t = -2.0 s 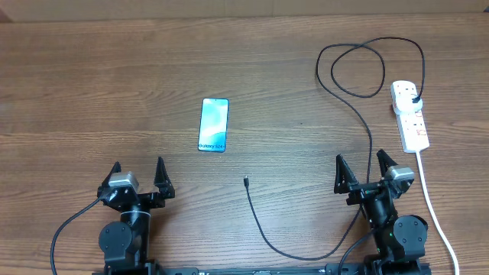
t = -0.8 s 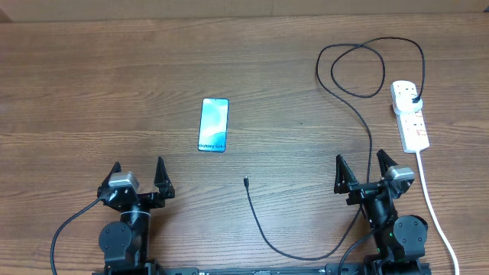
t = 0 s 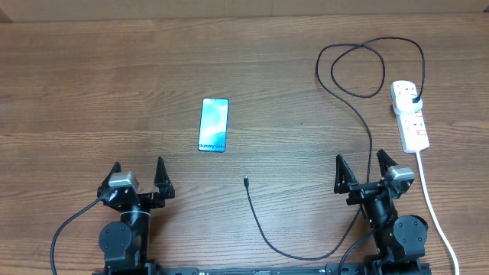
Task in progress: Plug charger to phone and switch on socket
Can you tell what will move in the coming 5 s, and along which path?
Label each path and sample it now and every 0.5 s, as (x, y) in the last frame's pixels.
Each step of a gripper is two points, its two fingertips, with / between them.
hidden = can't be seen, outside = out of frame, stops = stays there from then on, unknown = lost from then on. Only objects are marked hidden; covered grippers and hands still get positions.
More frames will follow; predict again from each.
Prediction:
robot's left gripper: (120, 164)/(160, 159) (123, 163)/(163, 159) (123, 163)/(165, 163) (142, 108)/(183, 99) (213, 116)/(249, 118) (202, 114)/(236, 116) (200, 125)/(232, 126) (199, 124)/(232, 127) (195, 126)/(227, 127) stops

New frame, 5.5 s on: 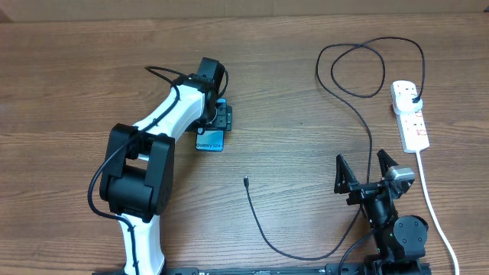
Galaxy smartphone with blue screen: (212, 125) (214, 125) (224, 121) (236, 118) (241, 117) (246, 115) (248, 109) (244, 96) (242, 86) (240, 85) (224, 105)
robot's left gripper: (199, 127)/(226, 126) (203, 132)/(227, 130) (216, 125)/(237, 119) (230, 122)/(249, 115) (243, 123)/(260, 116) (242, 122)/(259, 114) (241, 119)/(259, 111) (247, 89)/(251, 82) (252, 87)/(252, 82) (254, 80)/(254, 79) (229, 105)/(229, 105)
robot's right gripper: (340, 157)/(378, 152) (340, 157)/(378, 152) (334, 160)/(370, 152) (317, 125)/(346, 126) (241, 133)/(266, 136) (239, 130)/(249, 133) (247, 130)/(247, 130) (247, 110)/(247, 110) (240, 107)/(240, 107) (239, 106)/(246, 108) (257, 177)/(284, 171)

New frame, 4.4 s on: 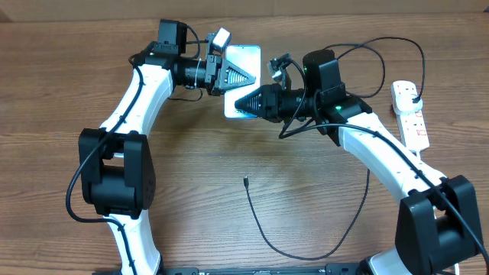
Galaxy smartphone with blue screen: (242, 82) (225, 103) (218, 111) (220, 111) (220, 109) (217, 107) (215, 105) (215, 105) (215, 99) (212, 83) (206, 64)
black charger cable plug: (246, 182) (246, 182) hidden hidden hidden hidden hidden hidden hidden (267, 142) (233, 132)
robot's left gripper: (254, 79)/(254, 79) (231, 104)/(232, 104) (224, 111)/(225, 111) (226, 111)/(227, 110) (227, 109)/(227, 109) (222, 104)/(222, 103) (222, 104)/(222, 104) (222, 104)/(222, 104) (222, 104)/(222, 104) (218, 76)/(218, 75) (218, 61)/(219, 61)
robot's right gripper: (238, 105)/(244, 107) (267, 164)/(283, 163) (252, 207)/(262, 202) (253, 209)/(264, 204) (261, 199)/(270, 196) (279, 165)/(297, 165) (283, 158)/(290, 158) (279, 161)/(284, 162) (281, 160)/(281, 160) (264, 141)/(264, 141) (236, 142)/(236, 142)

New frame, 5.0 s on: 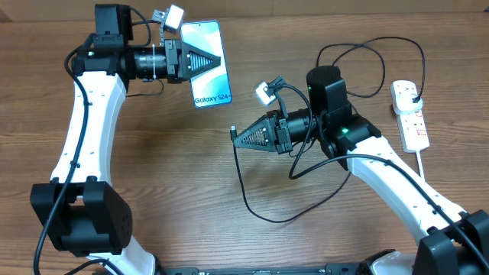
Galaxy smartphone with blue screen: (206, 64) (209, 66) (225, 63) (229, 65) (231, 67) (231, 67) (230, 66) (228, 65) (228, 65) (229, 66) (232, 67)
black charger cable plug: (233, 132) (233, 127) (231, 125) (231, 121) (231, 119) stops
robot's left gripper: (218, 61)/(219, 61) (220, 63)/(220, 63) (237, 60)/(237, 59) (242, 62)/(242, 62) stops
robot's right gripper: (236, 142)/(236, 142) (235, 137)/(235, 137) (233, 134)/(233, 134) (232, 129)/(232, 129) (232, 129)/(232, 129) (234, 126)/(234, 126) stops

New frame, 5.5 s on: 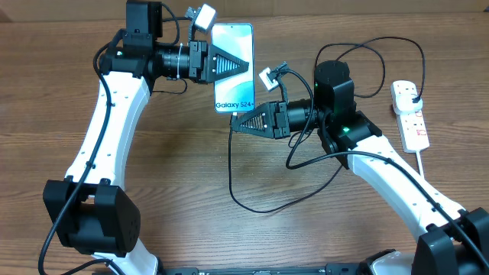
Galaxy smartphone with blue screen: (234, 68) (234, 68) (234, 70) (250, 78) (253, 79) (257, 91) (258, 108) (257, 119) stops
black charger cable plug: (235, 118) (235, 118) (236, 119) (248, 128) (250, 128) (252, 133) (252, 144) (251, 152) stops
robot's left gripper: (246, 66)/(246, 66) (246, 67)/(246, 66) (247, 67)/(247, 67) (262, 76)/(262, 76) (262, 78)/(267, 75) (217, 60)/(231, 52) (184, 59)/(212, 50) (165, 59)/(197, 49) stops
robot's right gripper: (234, 125)/(234, 125) (242, 120)/(242, 120) (248, 117)/(248, 115) (247, 111)/(248, 108) (247, 107)/(247, 107) (251, 115)/(251, 115) (253, 129)/(254, 129) (249, 139)/(251, 140) (247, 137)/(255, 141) (240, 130)/(257, 140) (247, 124)/(267, 139)

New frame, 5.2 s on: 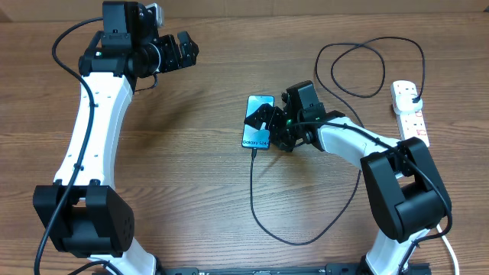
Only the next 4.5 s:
robot's right gripper: (248, 123)/(270, 138) (253, 123)/(279, 139) (287, 107)/(314, 113) (355, 105)/(377, 111) (427, 104)/(450, 119) (441, 103)/(472, 129) (423, 117)/(451, 141) (422, 117)/(448, 141) (420, 114)/(446, 138) (416, 117)/(440, 142)

